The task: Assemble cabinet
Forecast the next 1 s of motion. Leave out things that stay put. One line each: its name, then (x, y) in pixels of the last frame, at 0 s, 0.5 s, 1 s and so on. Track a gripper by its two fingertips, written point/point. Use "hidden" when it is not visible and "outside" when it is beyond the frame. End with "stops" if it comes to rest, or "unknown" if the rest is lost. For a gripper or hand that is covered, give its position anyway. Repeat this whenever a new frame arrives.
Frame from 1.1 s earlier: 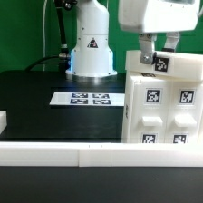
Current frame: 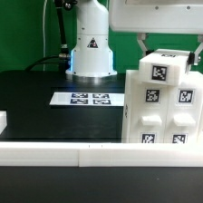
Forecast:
white cabinet top: (165, 67) (165, 66) (169, 65)
gripper: (153, 60)/(189, 63) (161, 60)/(189, 64) (176, 61)/(188, 65)

